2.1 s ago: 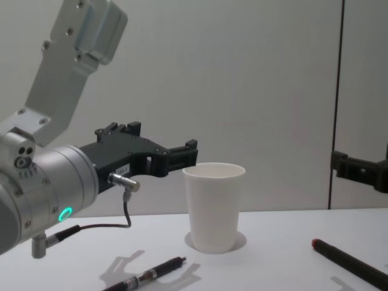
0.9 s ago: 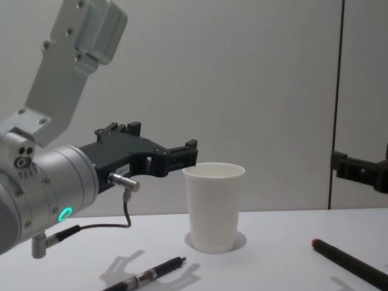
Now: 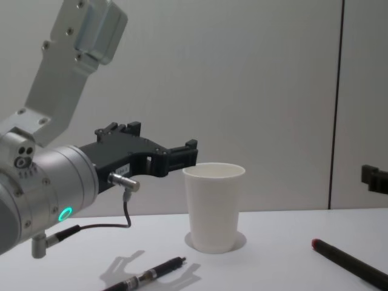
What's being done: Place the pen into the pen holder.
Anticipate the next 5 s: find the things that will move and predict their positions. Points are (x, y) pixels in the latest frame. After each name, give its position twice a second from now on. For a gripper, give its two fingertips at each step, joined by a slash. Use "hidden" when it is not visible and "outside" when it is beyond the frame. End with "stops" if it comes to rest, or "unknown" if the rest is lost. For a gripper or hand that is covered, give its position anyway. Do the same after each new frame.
right gripper: (367, 173)/(387, 165) (373, 189)/(387, 181) (355, 211)/(387, 201) (338, 234)/(387, 222) (330, 254)/(382, 240) (324, 264)/(375, 250) (321, 266)/(370, 253) (323, 265)/(364, 254) (327, 264)/(360, 255) (333, 264)/(358, 257) (341, 264)/(356, 259)

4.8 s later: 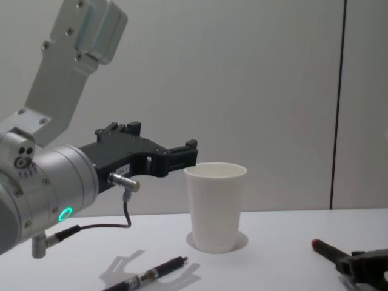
black marker with red ends: (356, 267) (355, 269) (353, 248) (347, 208) (315, 172) (283, 137) (251, 101) (224, 107) (204, 116) (196, 128) (204, 187)
right gripper: (339, 264)/(356, 259) (343, 264)/(355, 259) (339, 242)/(352, 238) (330, 199)/(343, 193) (300, 163)/(312, 157) (269, 126)/(282, 121) (239, 90)/(251, 85) (212, 97)/(224, 92) (192, 107)/(204, 101) (183, 119)/(195, 113) (173, 126)/(195, 116)

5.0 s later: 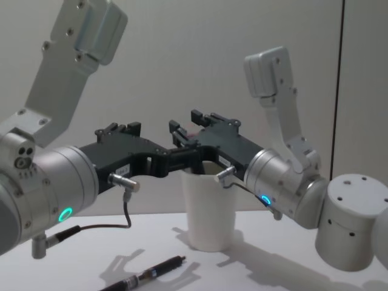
black marker with red ends: (204, 187) (206, 189) (208, 191) stops
left gripper: (136, 128)/(193, 146) (136, 128)/(193, 146) (136, 128)/(193, 146) (136, 128)/(193, 146) (136, 128)/(193, 146) (136, 128)/(193, 146) (136, 128)/(193, 146) (136, 128)/(193, 146) (136, 128)/(193, 146) (137, 129)/(193, 147) (130, 136)/(184, 154)
right gripper: (173, 126)/(195, 116) (188, 117)/(218, 106) (203, 107)/(240, 97) (218, 98)/(263, 87) (247, 99)/(295, 91) (262, 107)/(311, 99) (298, 130)/(349, 122) (324, 150)/(377, 142) (336, 159)/(387, 150) stops

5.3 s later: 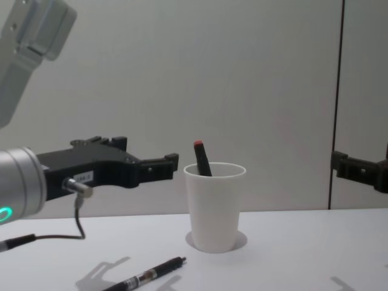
left gripper: (122, 143)/(173, 161) (112, 174)/(161, 194) (107, 212)/(153, 236) (104, 246)/(150, 273) (103, 260)/(149, 286) (102, 265)/(149, 289) (103, 267)/(149, 290) (103, 269)/(149, 290) (106, 270)/(147, 290) (112, 272)/(140, 288) (120, 276)/(130, 283)

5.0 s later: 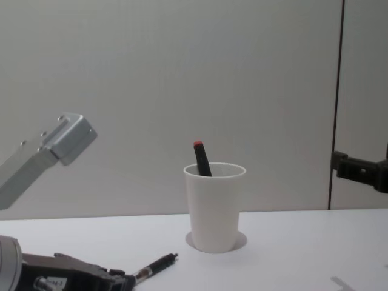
black and silver click pen: (133, 280) (132, 277) (123, 244) (114, 191) (126, 154) (165, 146) (203, 138) (230, 132) (235, 131) stops
left gripper: (120, 276)/(130, 283) (119, 274)/(129, 280) (111, 243)/(121, 248) (103, 190)/(113, 194) (114, 154)/(126, 156) (152, 146)/(164, 149) (190, 139)/(202, 141) (216, 133)/(227, 137) (222, 133)/(233, 136) stops
right gripper: (336, 159)/(387, 151) (336, 159)/(387, 151) (336, 159)/(387, 151) (336, 159)/(387, 151) (336, 159)/(387, 151) (336, 159)/(387, 151) (336, 159)/(387, 151) (337, 158)/(387, 152) (342, 155)/(387, 155) (352, 151)/(387, 159) (334, 140)/(381, 164)

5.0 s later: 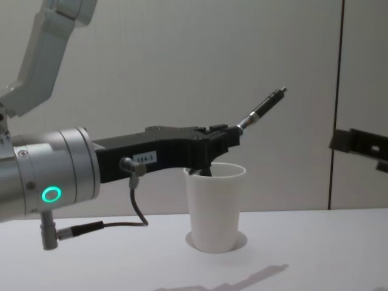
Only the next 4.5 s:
right gripper: (334, 140)/(381, 164) (301, 130)/(346, 162) (289, 111)/(332, 153) (279, 92)/(320, 140) (277, 80)/(318, 130) (279, 75)/(321, 125) (278, 74)/(320, 124) (276, 74)/(318, 124) (274, 74)/(314, 126) (280, 67)/(316, 122)

